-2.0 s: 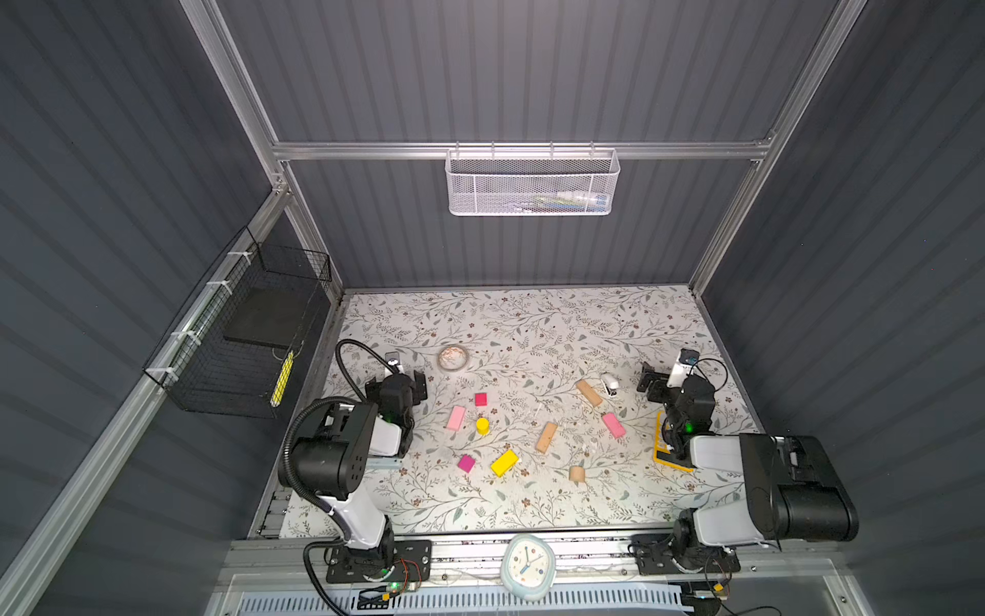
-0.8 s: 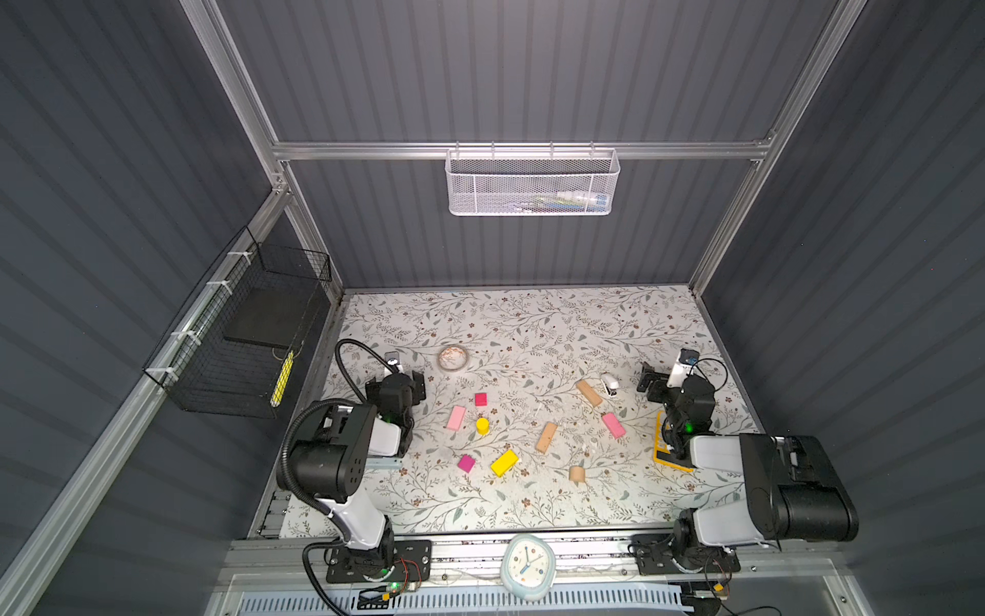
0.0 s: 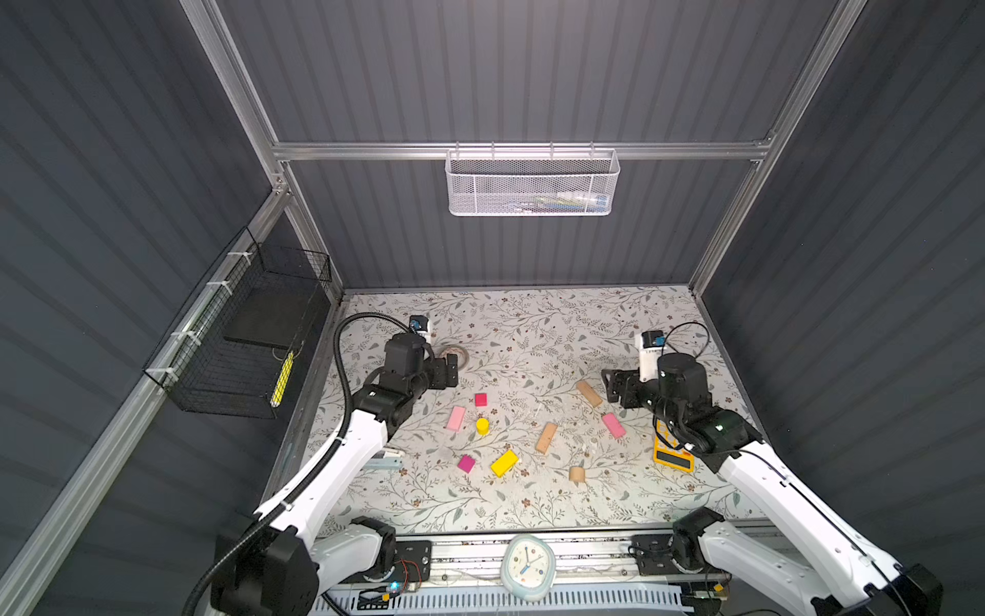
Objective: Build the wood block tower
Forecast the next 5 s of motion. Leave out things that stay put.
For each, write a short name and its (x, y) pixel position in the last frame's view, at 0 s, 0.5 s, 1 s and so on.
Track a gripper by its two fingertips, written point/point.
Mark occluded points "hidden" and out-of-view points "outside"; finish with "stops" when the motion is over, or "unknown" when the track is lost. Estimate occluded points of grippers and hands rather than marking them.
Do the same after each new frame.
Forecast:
robot's left gripper: (419, 357)/(457, 359) (425, 373)/(462, 374) (423, 385)/(460, 385) (424, 385)/(460, 386) (424, 386)/(461, 386) (429, 386)/(464, 386) (433, 387)/(467, 388) (439, 390)/(474, 392) (441, 389)/(476, 392) stops
robot's right gripper: (602, 373)/(635, 370) (542, 441)/(570, 433) (524, 459)/(553, 452) (513, 448)/(543, 445) (506, 427)/(535, 426) (516, 419)/(547, 417) (531, 418)/(567, 420) (524, 413)/(560, 417) (522, 414)/(557, 419) (525, 415)/(553, 418) (523, 401)/(550, 402)

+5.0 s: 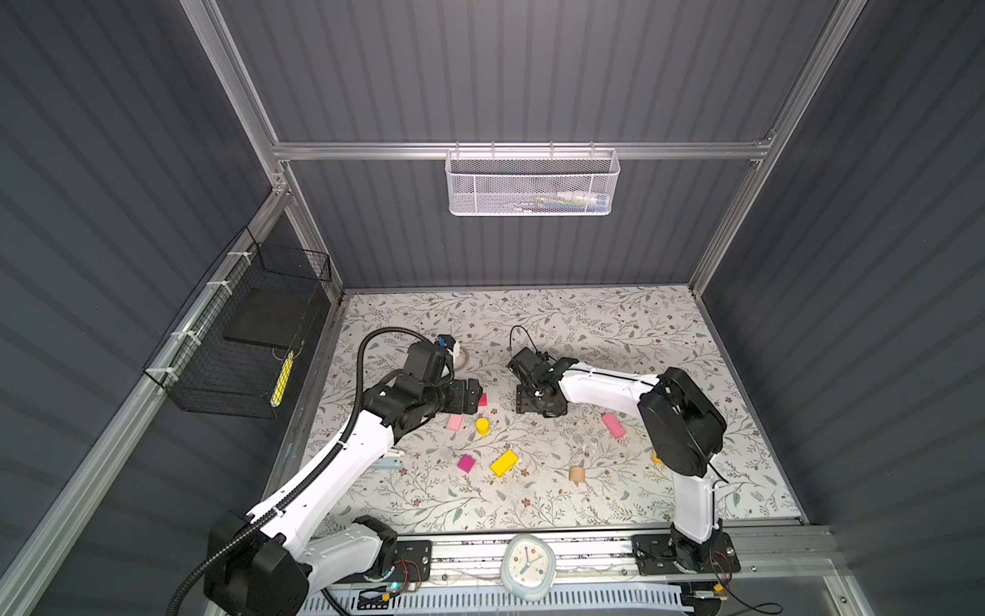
robot's left gripper: (447, 388)/(482, 392) (450, 388)/(485, 394) (453, 389)/(488, 395) (453, 389)/(488, 396) (452, 388)/(488, 395) (481, 375)/(515, 388) (540, 374)/(566, 399) (573, 375)/(593, 404) (579, 385)/(599, 412) stops
robot's right gripper: (524, 402)/(550, 403) (519, 389)/(546, 389) (516, 386)/(546, 387) (514, 386)/(547, 387) (514, 368)/(548, 371) (565, 345)/(599, 354) (605, 364)/(638, 374) (620, 385)/(653, 398) (632, 393)/(664, 408) stops

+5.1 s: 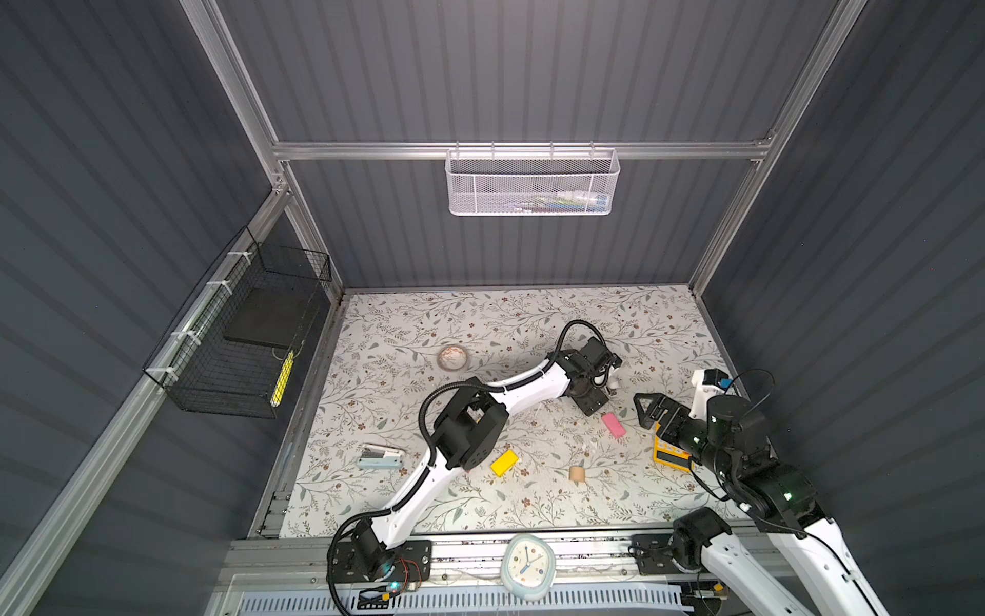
robot's left gripper: (582, 386)/(599, 407) (578, 388)/(597, 408) (562, 383)/(587, 398) (523, 404)/(551, 413) (510, 422)/(539, 426) (514, 419)/(542, 419) (518, 413)/(545, 410) (516, 408)/(542, 404) (519, 403)/(545, 400) stops
robot's right gripper: (635, 397)/(668, 412) (634, 399)/(667, 414) (630, 398)/(662, 413) stops

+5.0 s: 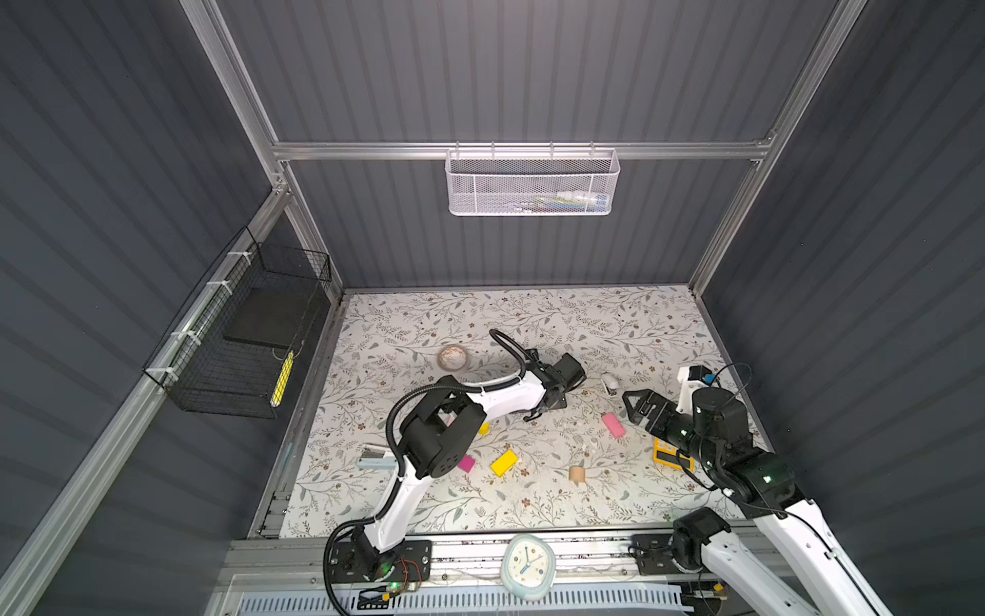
robot's left gripper: (514, 400)/(548, 396) (511, 395)/(548, 394) (517, 375)/(553, 374) (499, 372)/(515, 371) (504, 393)/(509, 393) (505, 401)/(509, 401) stops
robot's right gripper: (624, 394)/(655, 410) (623, 393)/(654, 409) (619, 393)/(646, 407) (605, 402)/(609, 404) (585, 403)/(585, 403) (568, 398)/(568, 398) (559, 402)/(559, 402) (555, 402)/(555, 402) stops

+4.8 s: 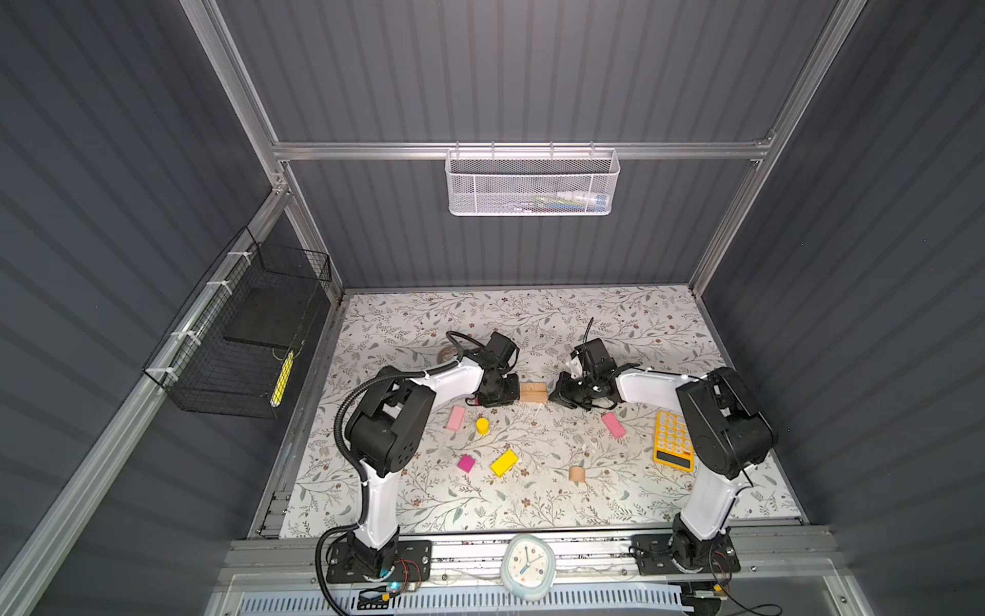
robot's left gripper: (509, 401)/(512, 400) (508, 401)/(511, 400) (508, 401)/(511, 400) (508, 401)/(510, 400) (512, 401)/(514, 401) (515, 401)/(517, 401) (515, 400)/(517, 399) (507, 401)/(510, 400) (498, 376)/(506, 376) (479, 385)/(505, 391) (485, 422)/(517, 440)
robot's right gripper: (551, 396)/(551, 396) (551, 397)/(551, 397) (550, 397)/(550, 397) (548, 396)/(548, 396) (550, 396)/(550, 396) (551, 395)/(551, 395) (551, 395)/(551, 395) (561, 397)/(561, 397) (575, 389)/(575, 389) (592, 406)/(600, 409) (595, 413)/(620, 423)

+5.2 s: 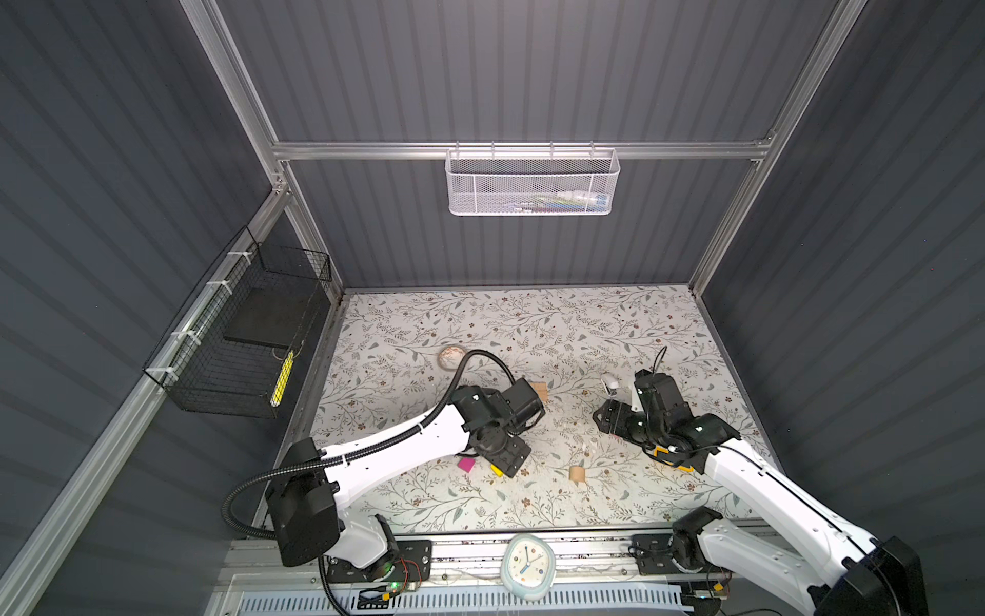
yellow rectangular block: (503, 462) hidden hidden hidden hidden hidden hidden hidden hidden (529, 394) (531, 393)
robot's left gripper: (486, 441)/(515, 464) (489, 456)/(514, 482) (498, 458)/(520, 484) (499, 461)/(519, 482) (498, 463)/(515, 479) (499, 464)/(513, 477) (499, 468)/(508, 475) (512, 442)/(521, 448) (517, 397)/(528, 399) stops

